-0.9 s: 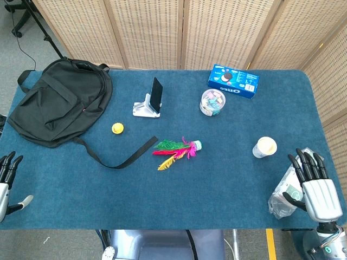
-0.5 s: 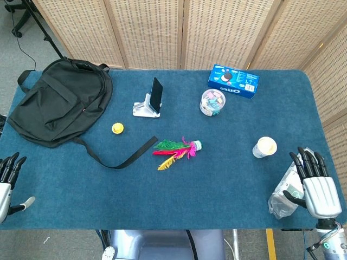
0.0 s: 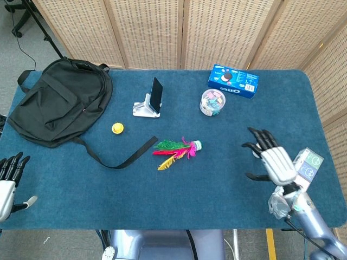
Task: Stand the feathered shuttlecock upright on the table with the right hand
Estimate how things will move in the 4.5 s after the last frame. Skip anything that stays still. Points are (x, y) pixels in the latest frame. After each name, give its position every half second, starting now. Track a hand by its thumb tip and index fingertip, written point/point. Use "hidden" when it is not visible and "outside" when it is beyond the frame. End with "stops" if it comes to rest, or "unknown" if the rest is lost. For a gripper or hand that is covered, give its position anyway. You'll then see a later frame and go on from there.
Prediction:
colourful feathered shuttlecock: (177, 152) (177, 152) (177, 152) (177, 151) (176, 150) (173, 150) (171, 154) (171, 156) (173, 154) (173, 154)
left robot hand: (36, 197)/(29, 157) (36, 194)/(29, 154) (33, 193)/(26, 153) (32, 192)/(24, 152) (32, 193)/(23, 152) (33, 194)/(25, 153) (35, 196)/(29, 155) (37, 197)/(31, 156) (36, 196)/(29, 155) (33, 193)/(24, 153)
right robot hand: (246, 174)/(242, 145) (186, 161)/(180, 141) (173, 154)/(166, 138) (165, 149)/(158, 137) (165, 148)/(160, 139) (165, 149)/(162, 141) (170, 152)/(168, 144) (176, 155)/(174, 141) (199, 161)/(193, 120) (253, 165)/(251, 126)

